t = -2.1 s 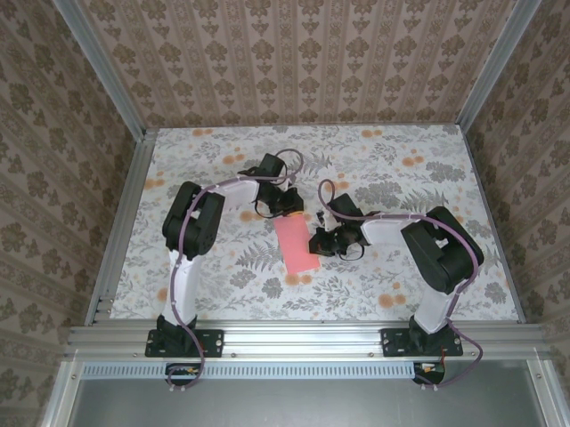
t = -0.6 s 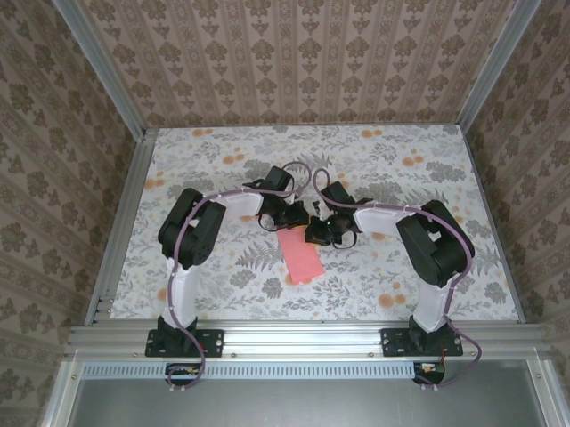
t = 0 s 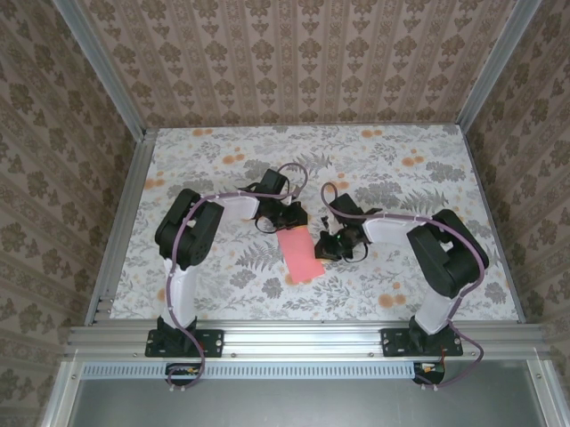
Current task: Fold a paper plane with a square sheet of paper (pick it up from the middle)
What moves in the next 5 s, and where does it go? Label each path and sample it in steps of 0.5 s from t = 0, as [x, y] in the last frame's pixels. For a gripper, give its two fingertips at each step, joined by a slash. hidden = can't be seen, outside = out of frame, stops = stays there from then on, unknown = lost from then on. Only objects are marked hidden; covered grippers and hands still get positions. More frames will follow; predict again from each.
pink folded paper sheet: [300, 253] [300, 253] [294, 247] [288, 242] [285, 239] [286, 238] [291, 235] stops
robot's left gripper: [304, 225]/[306, 224] [304, 224]/[306, 223] [286, 210]/[298, 206] [241, 223]/[258, 212] [234, 239]/[253, 226] [239, 244]/[259, 231] [252, 250]/[271, 238] [261, 250]/[275, 240] [272, 253]/[286, 243] stops
robot's right gripper: [316, 258]/[317, 259] [327, 274]/[329, 274] [313, 262]/[316, 262] [294, 261]/[297, 261] [281, 235]/[291, 234] [278, 224]/[289, 223] [292, 221]/[304, 220] [291, 229]/[303, 230] [295, 227]/[307, 227] [293, 224]/[305, 226] [292, 209]/[303, 211]

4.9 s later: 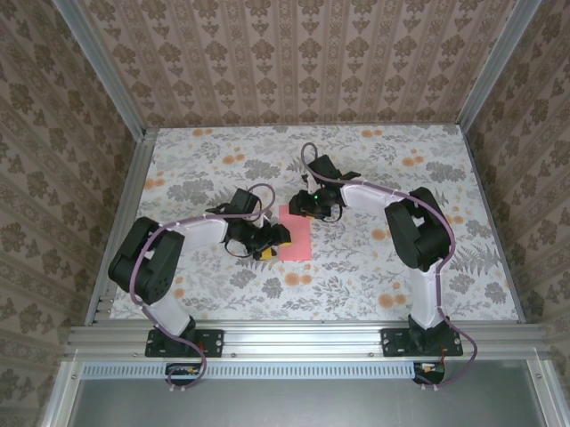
robot's left gripper: [275, 253]/[290, 244] [275, 256]/[290, 247] [278, 256]/[293, 246] [283, 251]/[294, 244] [290, 235]/[301, 228] [293, 232]/[304, 226] stops
robot's right gripper: [292, 212]/[303, 215] [296, 212]/[308, 214] [296, 212]/[308, 214] [296, 212]/[308, 214] [296, 212]/[308, 214] [296, 212]/[307, 214] [297, 213]/[307, 217] [306, 224]/[317, 227] [307, 233]/[315, 235] [309, 234]/[310, 234] [308, 230]/[308, 230]

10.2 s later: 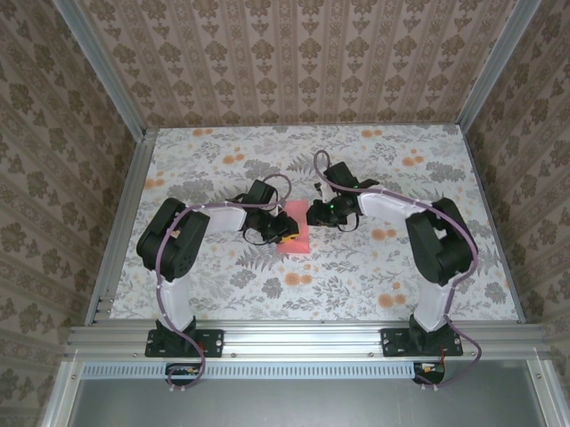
robot's left gripper: [293, 237]/[297, 235] [293, 237]/[297, 235] [293, 237]/[297, 235] [293, 237]/[297, 235] [293, 237]/[297, 235] [293, 237]/[297, 235] [293, 237]/[297, 235] [293, 237]/[296, 235] [289, 235]/[293, 232] [278, 226]/[282, 224] [276, 218]/[280, 216]
robot's right gripper: [308, 223]/[314, 224] [300, 245]/[302, 245] [301, 252]/[304, 252] [301, 248]/[303, 248] [303, 250]/[306, 250] [306, 253]/[309, 253] [299, 240]/[302, 240] [301, 248]/[304, 248] [303, 251]/[305, 251] stops

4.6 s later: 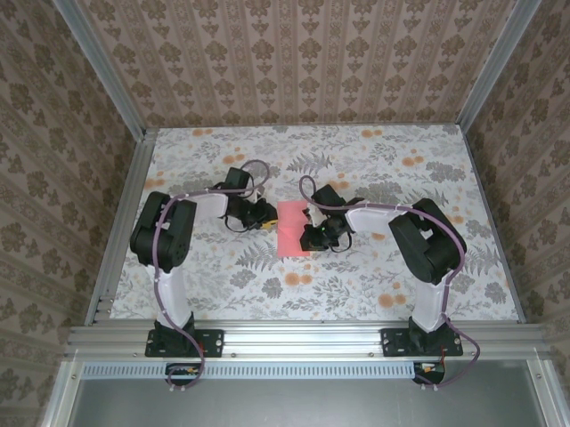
robot's left gripper: [273, 223]/[277, 220] [285, 222]/[288, 221] [287, 232]/[289, 231] [288, 232]/[290, 232] [289, 232]/[290, 231] [289, 232]/[290, 232] [289, 232]/[292, 230] [290, 232]/[292, 230] [290, 232]/[292, 230] [285, 225]/[295, 220] [280, 237]/[292, 229]
robot's right gripper: [303, 251]/[306, 251] [305, 252]/[306, 252] [305, 252]/[306, 252] [297, 244]/[299, 244] [296, 246]/[298, 246] [305, 253]/[306, 254] [313, 250]/[315, 250] [304, 247]/[307, 247] [315, 259]/[317, 259] [301, 229]/[304, 229] [305, 229]/[309, 230]

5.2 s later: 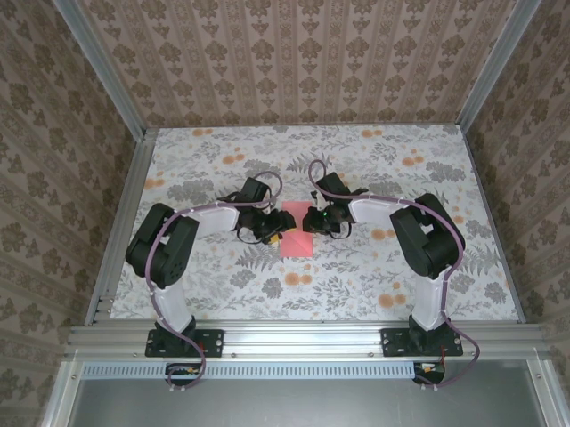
pink folded paper sheet: [297, 230] [297, 229] [297, 229] [297, 229] [297, 228] [297, 228] [297, 226] [289, 220] [252, 205] [262, 200] [275, 209]
robot's left gripper: [281, 237]/[294, 229] [284, 236]/[295, 229] [285, 235]/[295, 229] [285, 235]/[296, 228] [289, 233]/[298, 225] [292, 229]/[300, 222] [295, 227]/[296, 226] [288, 217]/[288, 217] [266, 201]/[266, 201] [274, 206]/[275, 206] [290, 221]/[300, 226]
robot's right gripper: [305, 229]/[309, 230] [305, 229]/[309, 230] [305, 225]/[309, 227] [309, 228]/[313, 230] [309, 229]/[314, 230] [309, 228]/[314, 230] [311, 224]/[318, 227] [327, 199]/[348, 205] [348, 201]/[375, 210] [357, 203]/[383, 214] [361, 204]/[386, 218]

